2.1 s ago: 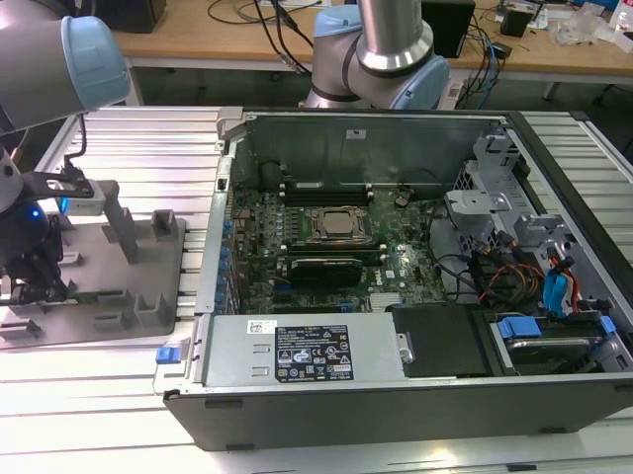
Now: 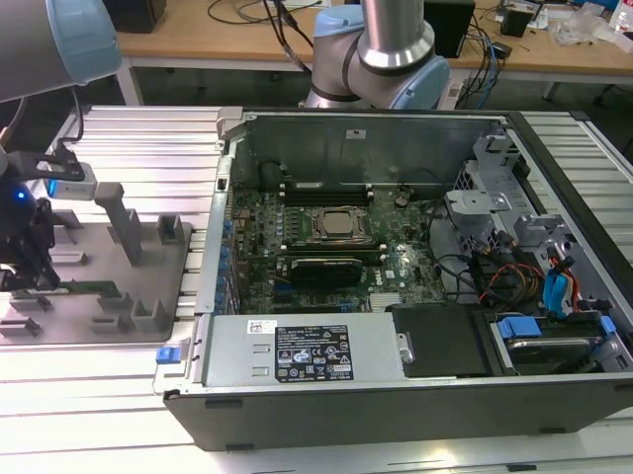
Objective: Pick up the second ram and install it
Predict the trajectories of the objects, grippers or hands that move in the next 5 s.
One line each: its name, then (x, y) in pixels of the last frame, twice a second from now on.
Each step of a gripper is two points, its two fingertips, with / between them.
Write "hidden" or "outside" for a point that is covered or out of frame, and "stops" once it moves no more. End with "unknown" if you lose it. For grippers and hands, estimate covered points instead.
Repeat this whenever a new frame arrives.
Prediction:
green RAM stick: (65, 288) (62, 285) (59, 281) (55, 276) (52, 271) (49, 266) (47, 262) (44, 258) (40, 248) (35, 237) (32, 226)
gripper: (42, 300)/(42, 300) (41, 298)/(41, 298) (37, 293)/(37, 293) (31, 287)/(31, 287) (28, 282)/(28, 282) (24, 278)/(24, 278) (21, 274)/(21, 274) (17, 269)/(17, 269) (12, 262)/(12, 262) (3, 251)/(3, 251) outside

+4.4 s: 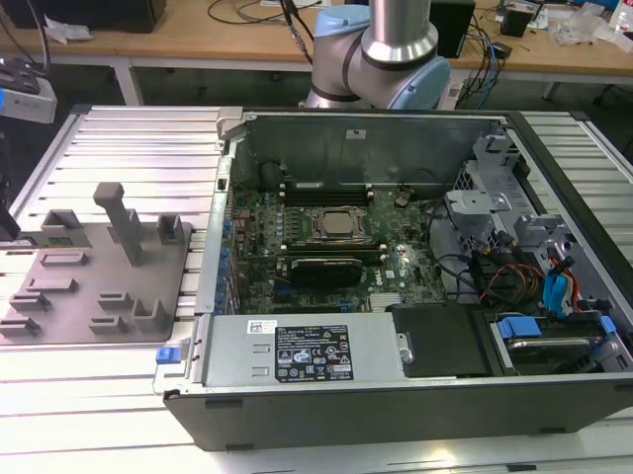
green RAM stick: (36, 239) (32, 228) (29, 217) (26, 204) (23, 194) (20, 178) (17, 167) (16, 159) (19, 159) (21, 159) (24, 159)
gripper: (4, 253)/(4, 253) outside outside outside outside outside outside outside outside outside outside

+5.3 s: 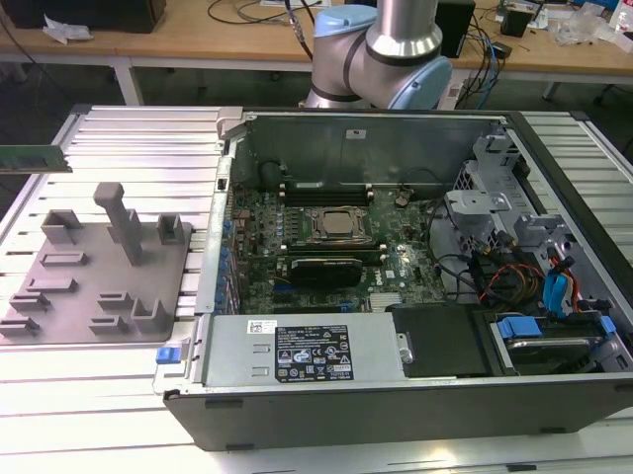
green RAM stick: (26, 159) (28, 159) (30, 159) (33, 159) (39, 159) (48, 159) (56, 159) (65, 159) (76, 159) (98, 159) (124, 159)
gripper: outside outside outside outside outside (14, 173)/(14, 173) (32, 173)/(32, 173) (44, 173)/(44, 173) (57, 173)/(57, 173) (78, 173)/(78, 173) (105, 174)/(105, 174)

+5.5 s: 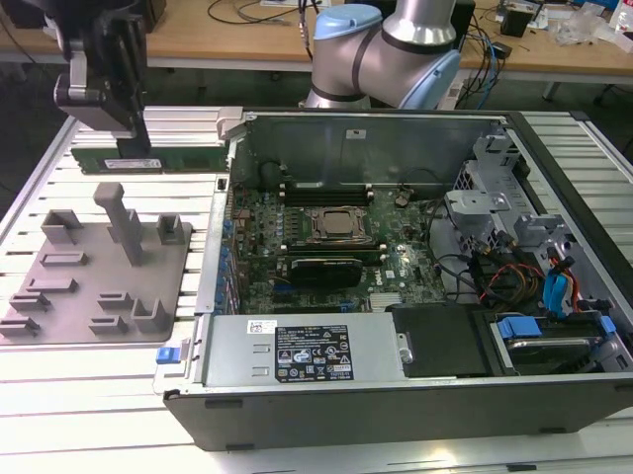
green RAM stick: (151, 160) (167, 161) (182, 162) (198, 162) (214, 163) (230, 163) (247, 164) (269, 167) (296, 172) (320, 176) (338, 180)
gripper: (132, 174)/(132, 174) (150, 175)/(150, 175) (166, 175)/(166, 175) (186, 176)/(186, 176) (200, 177)/(200, 177) (219, 177)/(219, 177) (236, 178)/(236, 178) (252, 180)/(252, 180) (282, 185)/(282, 185) (306, 189)/(306, 189) (324, 192)/(324, 192)

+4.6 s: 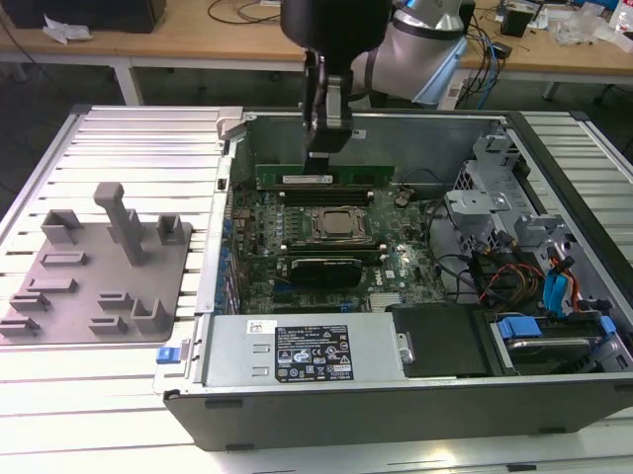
green RAM stick: (324, 177) (341, 180) (350, 182) (349, 179) (347, 177) (346, 177) (345, 181) (344, 184) (342, 188) (341, 192) (340, 196)
gripper: (310, 190)/(310, 190) (327, 192)/(327, 192) (337, 195)/(337, 195) (335, 189)/(335, 189) (332, 186)/(332, 186) (331, 189)/(331, 189) (331, 195)/(331, 195) (330, 197)/(330, 197) (329, 197)/(329, 197) (329, 198)/(329, 198) (326, 204)/(326, 204)

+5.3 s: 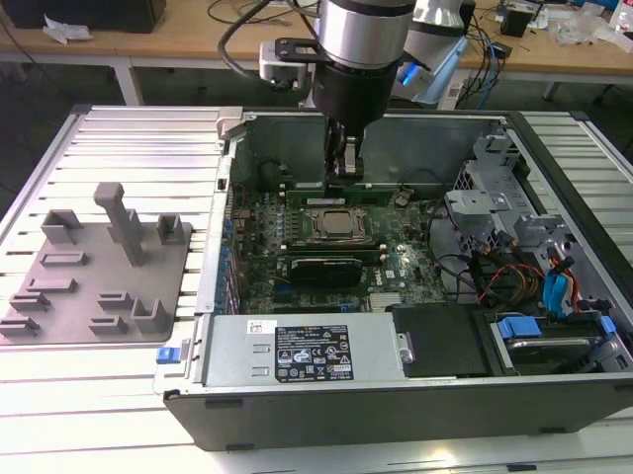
green RAM stick: (339, 199) (338, 205) (337, 212) (336, 219) (336, 220) (336, 220) (336, 222) (335, 225) (334, 229) (333, 236) (333, 239)
gripper: (326, 208)/(326, 208) (324, 216)/(324, 216) (323, 223)/(323, 223) (322, 229)/(322, 229) (322, 230)/(322, 230) (322, 230)/(322, 230) (322, 230)/(322, 230) (321, 233)/(321, 233) (321, 238)/(321, 238) (320, 244)/(320, 244) (320, 247)/(320, 247)

